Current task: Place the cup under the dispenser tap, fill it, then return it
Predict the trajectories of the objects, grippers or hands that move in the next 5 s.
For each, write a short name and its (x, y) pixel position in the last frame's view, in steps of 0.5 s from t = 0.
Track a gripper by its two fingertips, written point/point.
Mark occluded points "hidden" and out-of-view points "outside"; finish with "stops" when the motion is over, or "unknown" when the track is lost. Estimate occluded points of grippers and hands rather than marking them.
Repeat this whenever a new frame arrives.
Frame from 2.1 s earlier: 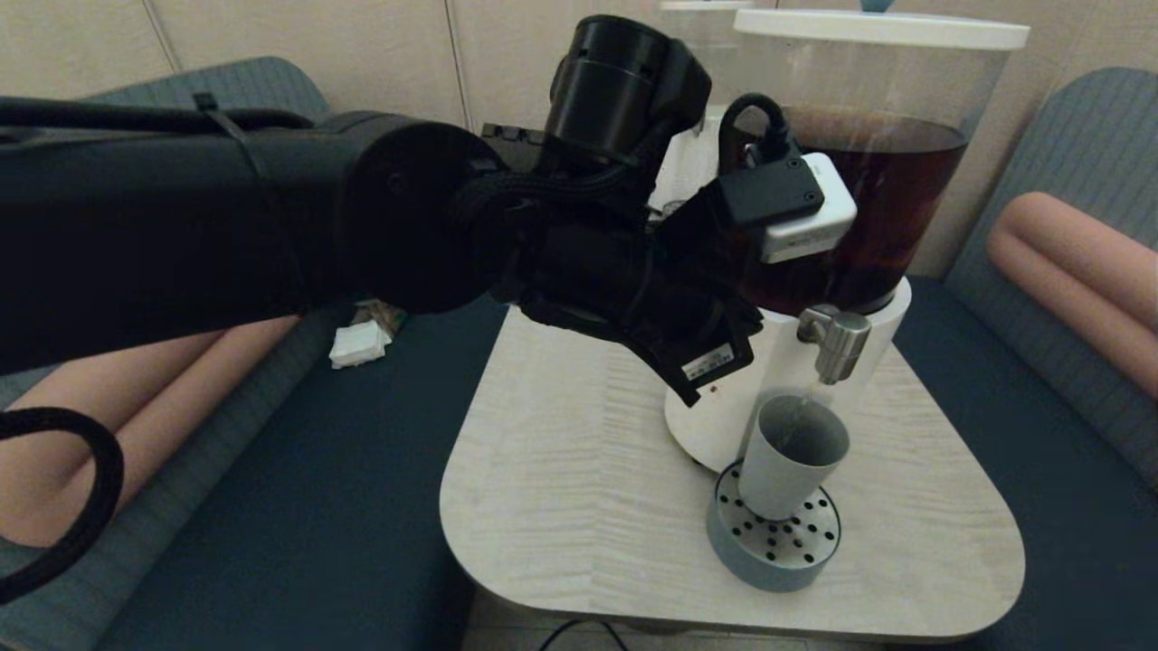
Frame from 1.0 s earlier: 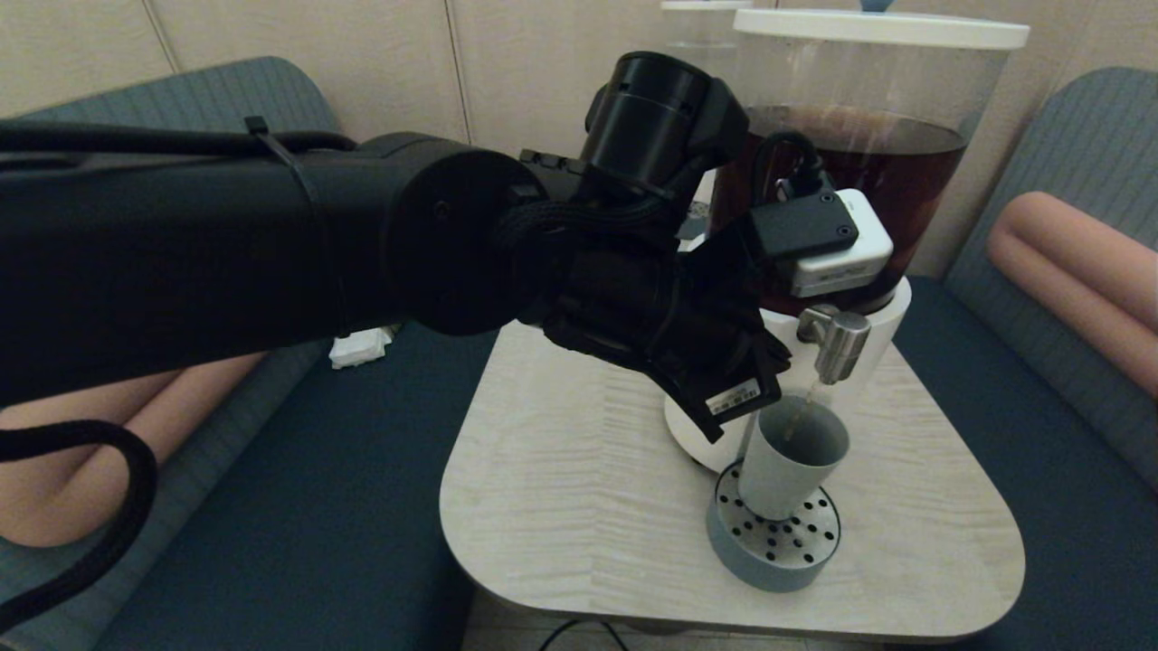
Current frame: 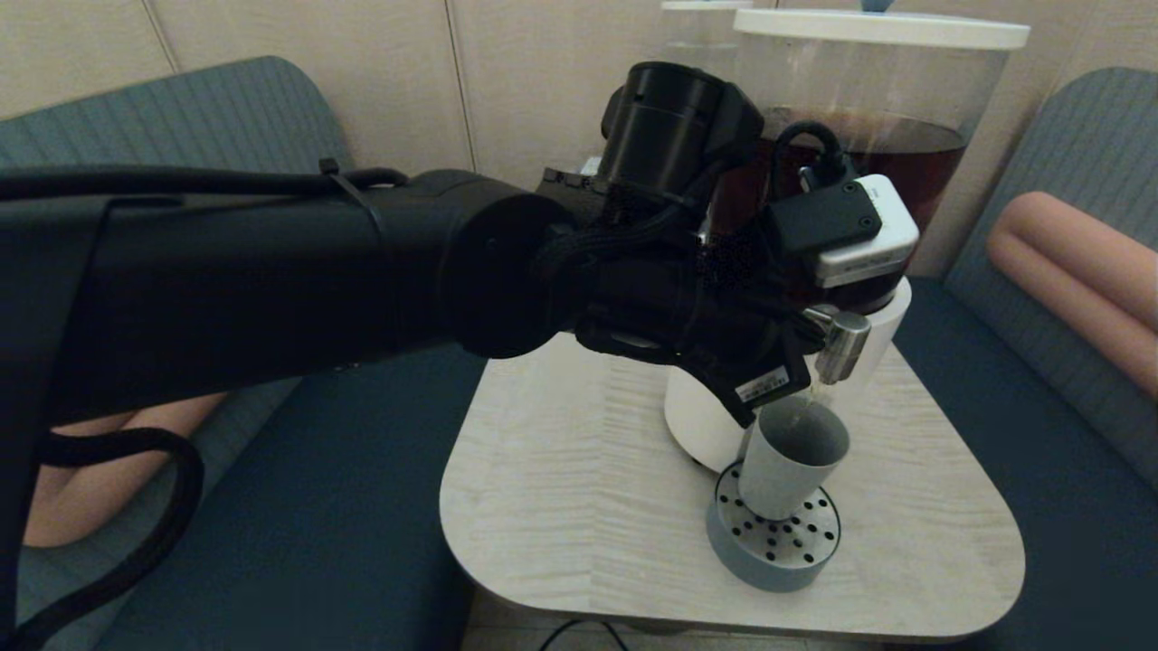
metal dispenser tap: (838, 340) (849, 341) (857, 342) stops
robot's left gripper: (819, 329)/(819, 332) (836, 328)/(837, 330) (854, 329)/(854, 331) (851, 335)/(852, 337) (838, 343)/(838, 346) (808, 331)/(809, 333) (813, 310)/(814, 313) (817, 311)/(818, 313) (823, 306)/(823, 308) (825, 306)/(825, 308) (841, 291)/(842, 293)

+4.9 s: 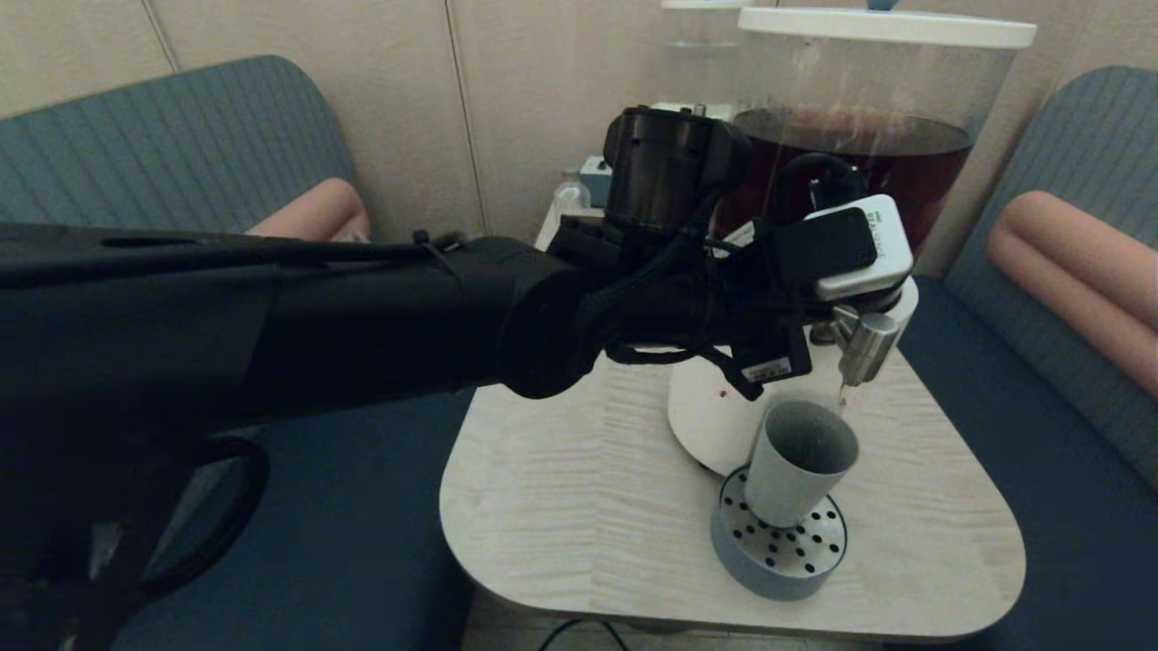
robot's left gripper: (837, 294)/(838, 297) (843, 292)/(844, 294) (847, 288)/(847, 290) (852, 286)/(853, 289) (854, 290)/(854, 292) (848, 292)/(849, 294) (832, 278)/(833, 280) (819, 284)/(820, 286) (783, 287)/(784, 289) (735, 287)/(736, 290) (560, 259)/(562, 261)

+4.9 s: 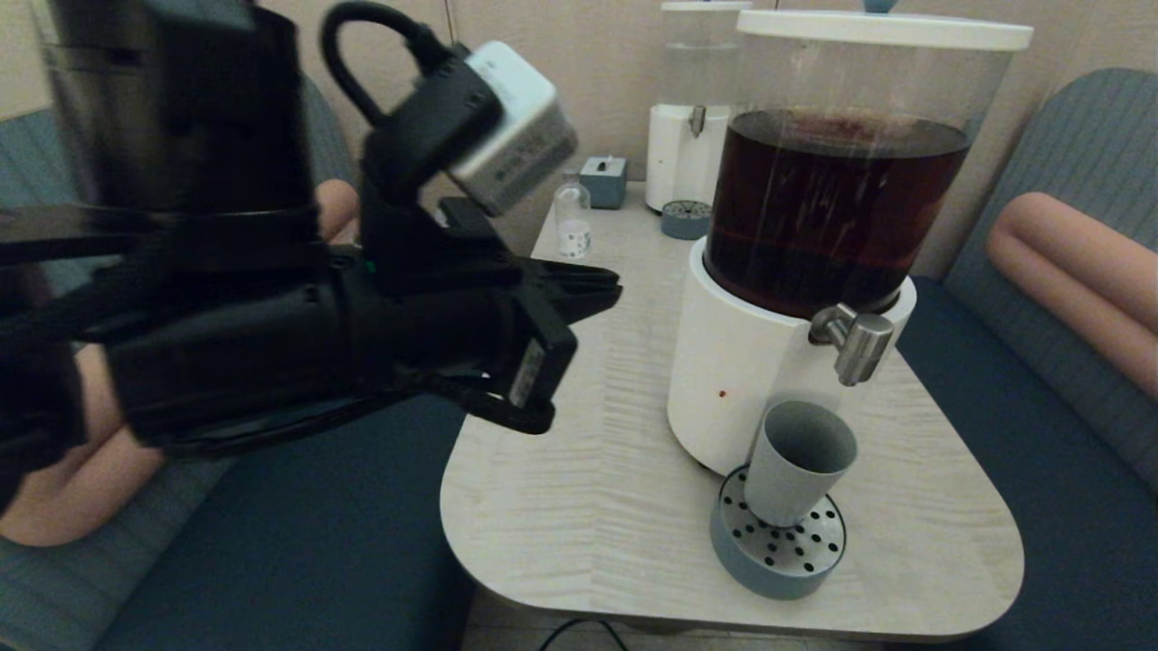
robot's left gripper: (614, 274)/(616, 276) (386, 110)/(389, 110) outside outside outside (348, 365)/(324, 456) (523, 359)/(565, 456) (615, 393)/(656, 503) (670, 406)/(714, 502) (736, 433)/(787, 529) (753, 439)/(806, 536)

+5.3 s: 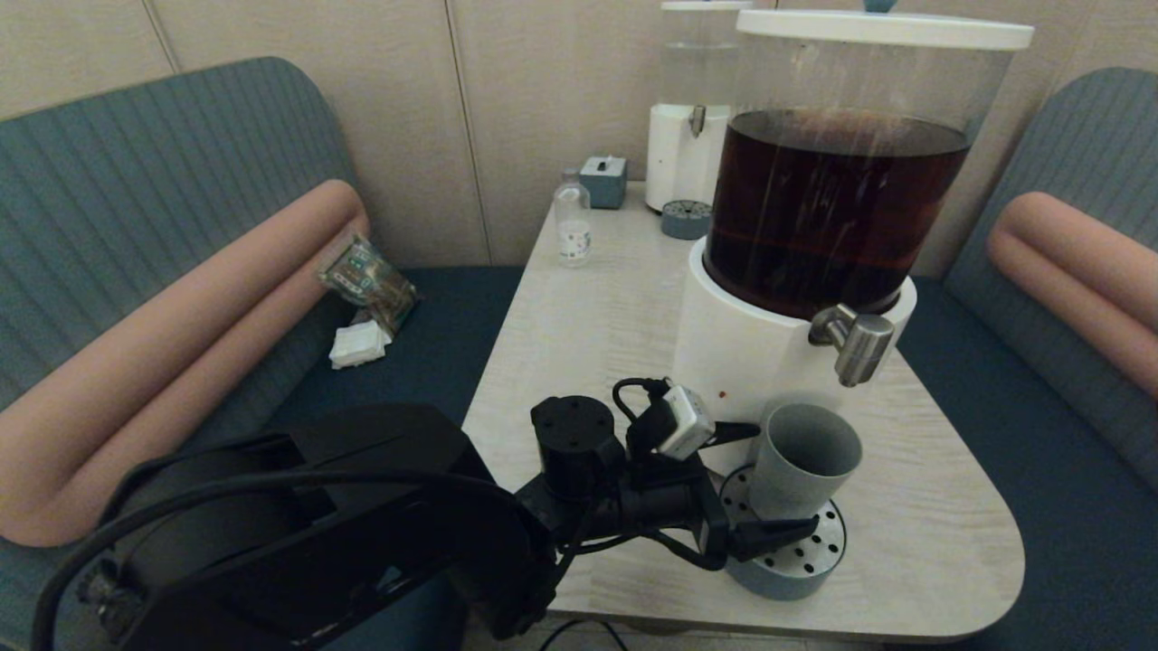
grey cup: (803, 465) (803, 465) (803, 465) (801, 464) (800, 460) (789, 454) (746, 444) (624, 357) (547, 318) (531, 337) (529, 351)
robot's left gripper: (754, 424)/(810, 513) (755, 421)/(812, 505) (762, 418)/(819, 502) (770, 415)/(827, 499) (779, 420)/(823, 481) (783, 419)/(822, 467) (748, 429)/(790, 480) (618, 329)/(659, 356) (527, 288)/(562, 303) (527, 319)/(559, 332) (524, 339)/(555, 352)

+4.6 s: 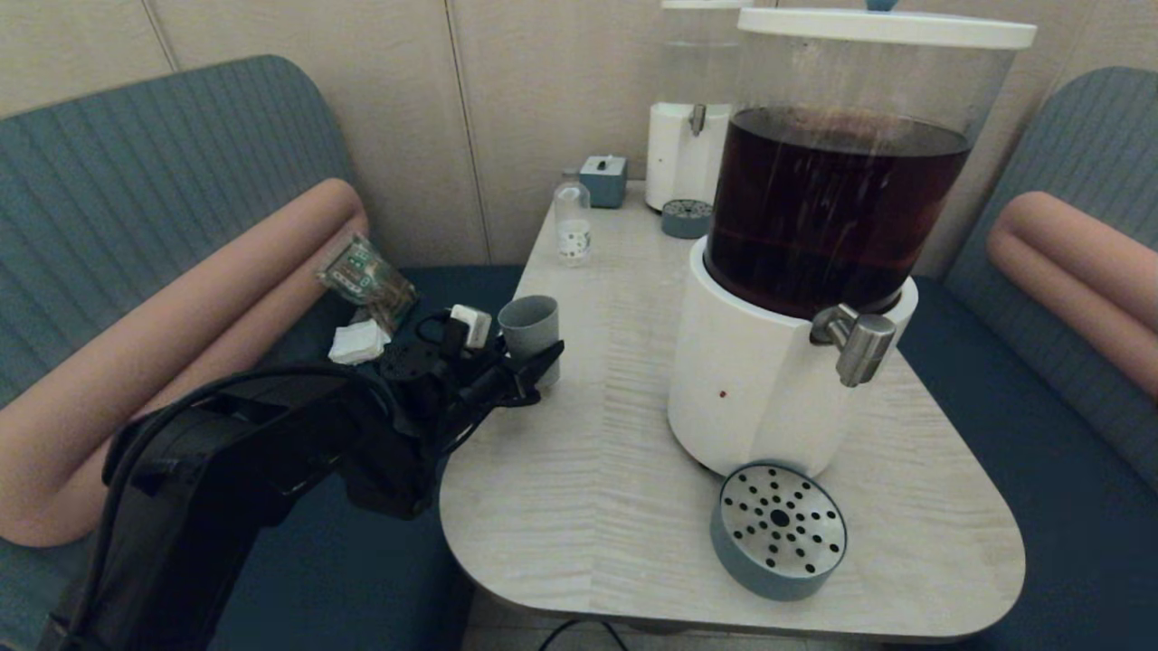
robot's left gripper: (525, 326)/(557, 338) (524, 340)/(555, 352) (519, 337)/(560, 354) (510, 346)/(559, 366) (479, 363)/(536, 388) (406, 327)/(444, 344) (187, 270)/(189, 270) outside outside outside outside

